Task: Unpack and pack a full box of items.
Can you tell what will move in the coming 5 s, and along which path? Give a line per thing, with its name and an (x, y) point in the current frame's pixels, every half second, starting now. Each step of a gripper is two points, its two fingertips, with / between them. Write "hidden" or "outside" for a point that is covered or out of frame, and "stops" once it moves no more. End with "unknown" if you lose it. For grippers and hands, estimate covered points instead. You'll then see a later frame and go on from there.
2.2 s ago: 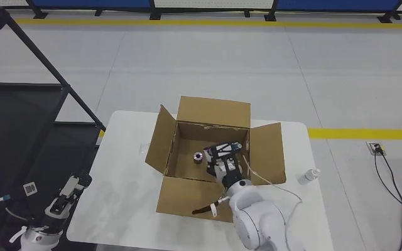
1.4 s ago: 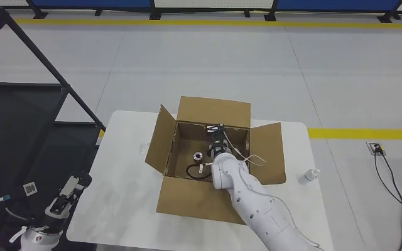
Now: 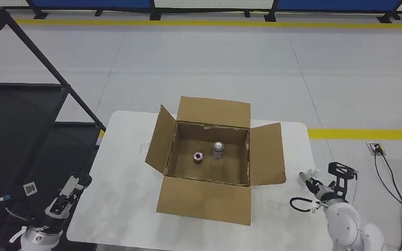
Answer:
white bottle: (309, 176) (310, 175) (313, 172) (289, 156) (230, 165) (217, 166) stops
robot's left gripper: (84, 173)/(73, 178) (84, 173)/(73, 178) (84, 173)/(73, 178) (84, 173)/(73, 178) (84, 173)/(73, 178) (84, 173)/(73, 178) (84, 173)/(73, 178) (84, 173)/(73, 178) (91, 163)/(86, 168) (140, 151)/(152, 156) (165, 158)/(180, 164)
robot's right gripper: (298, 173)/(332, 185) (301, 169)/(316, 175) (307, 167)/(316, 171) (304, 149)/(316, 149) (209, 165)/(219, 160) (206, 162)/(216, 159) (205, 164)/(220, 158) (198, 166)/(233, 153) (201, 158)/(236, 148) (273, 139)/(286, 145) (270, 152)/(271, 155)

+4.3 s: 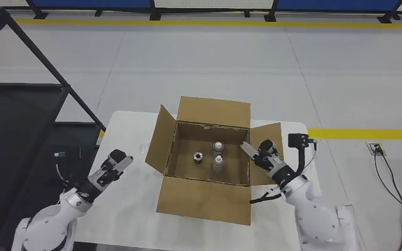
robot's left gripper: (122, 154)/(131, 159) (158, 154)/(172, 160) (176, 161)/(189, 165) (181, 163)/(188, 158) (184, 166)/(195, 161) (175, 163)/(182, 160) (137, 188)/(140, 187) (158, 202)/(164, 202) (166, 202)/(170, 204) (169, 185)/(167, 186) (177, 167)/(184, 165)
robot's right gripper: (239, 145)/(262, 144) (282, 145)/(289, 153) (250, 146)/(252, 149) (222, 140)/(230, 147) (214, 145)/(228, 150) (218, 138)/(231, 144) (224, 132)/(236, 139) (249, 99)/(260, 118) (244, 97)/(251, 117) (251, 92)/(249, 111) (254, 94)/(251, 110)

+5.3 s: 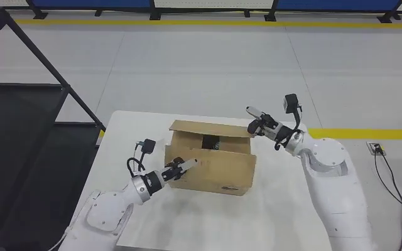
clear tape strip: (154, 147) (154, 147) (154, 147) (154, 147) (154, 147) (154, 147) (154, 147) (151, 140) (145, 134) (141, 130) (139, 129)
robot's left gripper: (182, 163)/(195, 160) (189, 159)/(205, 155) (180, 148)/(188, 139) (139, 152)/(134, 142) (141, 158)/(132, 139) (154, 155)/(147, 131) (160, 148)/(150, 123) (153, 139)/(138, 118) (146, 132)/(130, 114) (141, 128)/(126, 114) (143, 126)/(128, 116)
robot's right gripper: (248, 107)/(250, 125) (234, 114)/(240, 139) (226, 129)/(233, 150) (226, 129)/(233, 149) (225, 131)/(232, 151) (224, 132)/(231, 151) stops

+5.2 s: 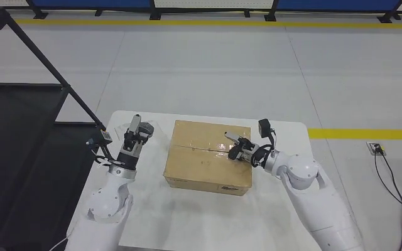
clear tape strip: (138, 129) (156, 124) (179, 134) (192, 141) (196, 145) stops
robot's left gripper: (147, 125)/(137, 116) (170, 123)/(180, 121) (189, 129)/(207, 131) (201, 134)/(224, 138) (212, 138)/(237, 145) (219, 140)/(246, 149) (192, 122)/(205, 123) (148, 128)/(146, 127) (137, 137)/(135, 130) stops
robot's right gripper: (226, 132)/(231, 152) (230, 137)/(233, 157) (245, 142)/(243, 160) (256, 147)/(251, 165) (262, 149)/(255, 166) (266, 149)/(258, 166) (290, 141)/(272, 150) (235, 139)/(234, 148) (188, 157)/(208, 152) (194, 149)/(222, 147) (224, 130)/(246, 139)

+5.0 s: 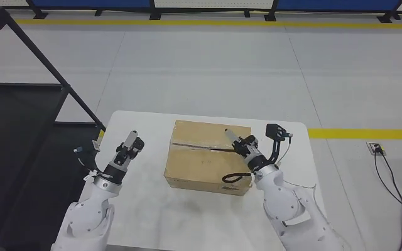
robot's left gripper: (138, 139)/(134, 132) (139, 142)/(136, 136) (141, 144)/(139, 137) (145, 145)/(145, 138) (148, 144)/(148, 138) (147, 144)/(148, 138) (147, 145)/(147, 140) (146, 146)/(145, 140) (148, 146)/(148, 141) (168, 135)/(174, 130) (184, 134)/(193, 129)
robot's right gripper: (224, 130)/(246, 139) (241, 116)/(248, 130) (263, 120)/(270, 132) (238, 151)/(256, 136) (233, 155)/(255, 138) (226, 155)/(249, 140) (237, 147)/(240, 145) (223, 152)/(223, 152) (222, 153)/(223, 152) (223, 146)/(223, 146) (228, 142)/(228, 143)

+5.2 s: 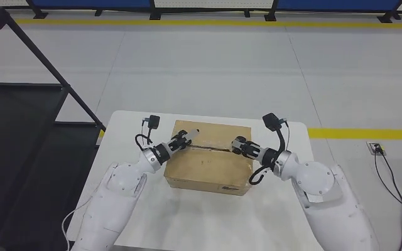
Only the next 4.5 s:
robot's left gripper: (187, 135)/(198, 130) (196, 138)/(208, 134) (201, 141)/(215, 136) (203, 142)/(217, 138) (202, 140)/(214, 134) (178, 131)/(177, 122) (162, 138)/(157, 131) (164, 138)/(159, 132) (155, 138)/(148, 132) (144, 143)/(135, 136)
robot's right gripper: (231, 142)/(231, 142) (233, 144)/(234, 145) (233, 144)/(235, 145) (231, 139)/(248, 149) (224, 152)/(241, 148) (197, 160)/(219, 147) (202, 144)/(224, 142) (225, 139)/(242, 145) (228, 139)/(238, 140) (219, 132)/(230, 142)

